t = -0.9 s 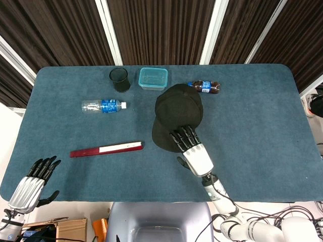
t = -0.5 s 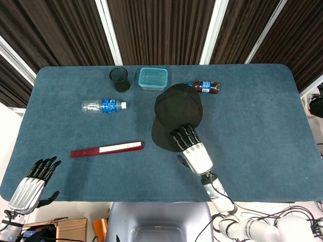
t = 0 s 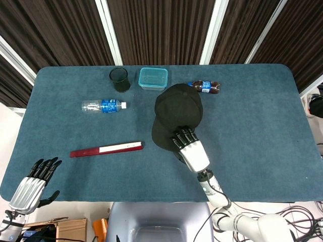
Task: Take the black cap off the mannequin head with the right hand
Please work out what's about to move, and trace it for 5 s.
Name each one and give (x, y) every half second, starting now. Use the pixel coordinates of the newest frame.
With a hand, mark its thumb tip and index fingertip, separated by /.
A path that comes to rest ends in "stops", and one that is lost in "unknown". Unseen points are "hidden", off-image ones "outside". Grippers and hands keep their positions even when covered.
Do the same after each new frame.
black cap: (177, 116) (179, 114) (180, 113) (181, 113) (181, 109) (182, 101) (197, 84) (231, 87) (243, 108) (233, 132) (231, 145)
left robot hand: (60, 191)/(62, 161) (60, 192)/(63, 162) (60, 193)/(63, 162) (61, 193)/(64, 163) (59, 193)/(62, 163) (59, 193)/(62, 163) (58, 193)/(61, 163) (59, 193)/(61, 163) (60, 194)/(63, 164) (62, 195)/(66, 165) (65, 196)/(70, 166)
right robot hand: (175, 151)/(172, 138) (178, 148)/(175, 138) (181, 146)/(177, 137) (182, 145)/(178, 136) (180, 138)/(174, 131) (180, 126)/(174, 118) (189, 108)/(184, 100) (221, 109)/(216, 101) (234, 128)/(229, 120) (227, 153)/(221, 146) (226, 170)/(218, 157)

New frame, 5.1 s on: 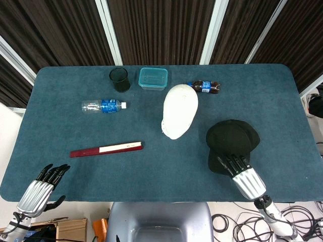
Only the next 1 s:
black cap: (232, 146) (235, 164) (235, 164)
right robot hand: (227, 171)/(218, 157) (238, 203)/(228, 179) (253, 213)/(244, 180)

